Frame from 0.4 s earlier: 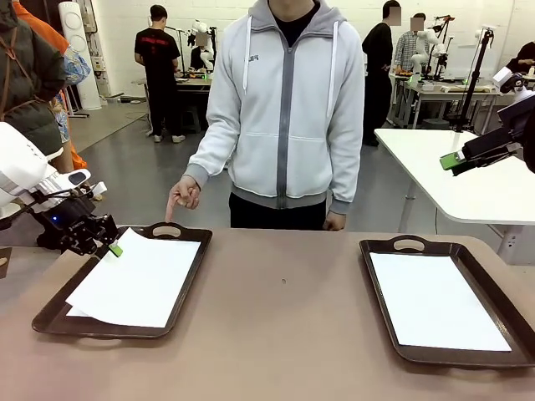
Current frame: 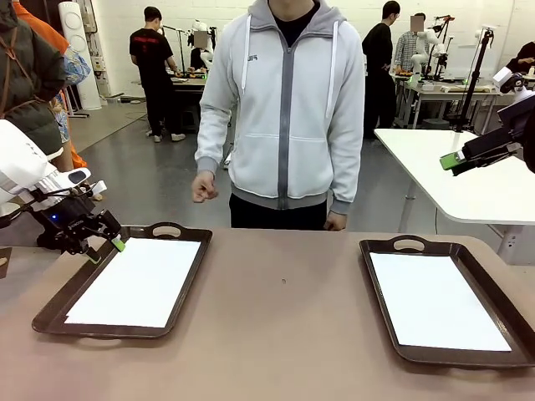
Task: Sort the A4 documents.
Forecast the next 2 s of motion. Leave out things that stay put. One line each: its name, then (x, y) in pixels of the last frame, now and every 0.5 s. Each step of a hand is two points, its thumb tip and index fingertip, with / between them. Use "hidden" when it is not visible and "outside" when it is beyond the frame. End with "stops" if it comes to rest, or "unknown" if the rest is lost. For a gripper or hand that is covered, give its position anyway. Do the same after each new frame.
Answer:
hand on the left: (214, 193)/(201, 201) (226, 221)/(223, 222) stops

